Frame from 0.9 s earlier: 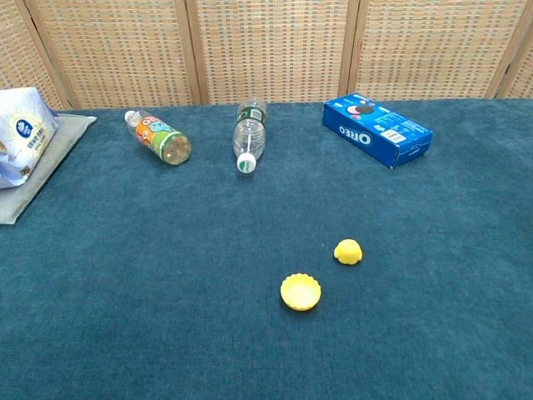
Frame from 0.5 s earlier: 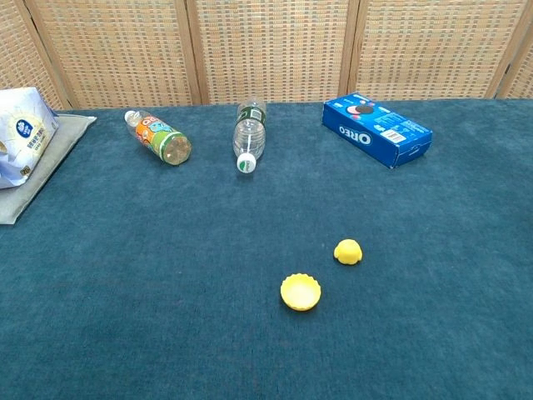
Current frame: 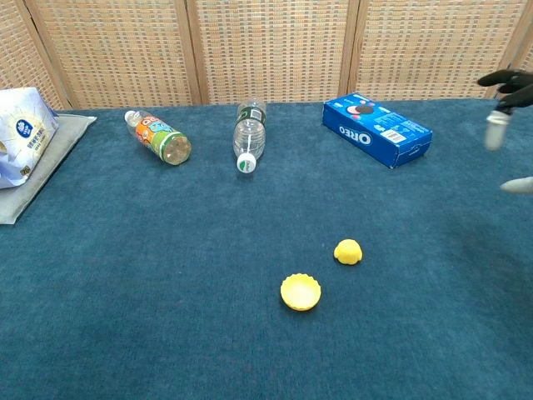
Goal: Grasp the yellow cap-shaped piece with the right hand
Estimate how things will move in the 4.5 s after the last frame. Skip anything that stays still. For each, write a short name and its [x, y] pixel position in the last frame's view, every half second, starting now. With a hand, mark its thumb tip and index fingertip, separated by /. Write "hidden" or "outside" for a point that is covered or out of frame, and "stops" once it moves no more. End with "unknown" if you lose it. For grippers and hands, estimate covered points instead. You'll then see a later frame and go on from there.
yellow cap-shaped piece: [348, 252] [348, 252] [348, 252] [347, 252] [333, 249] [308, 258] [297, 283] [306, 288] [300, 291] [300, 291]
right robot hand: [502, 187]/[492, 148] [416, 233]/[403, 197] [364, 263]/[350, 230] [360, 266]/[350, 238] [343, 262]/[336, 237] [320, 272]/[309, 244] [308, 296]/[297, 268] [324, 303]/[295, 261] [339, 272]/[289, 191] outside

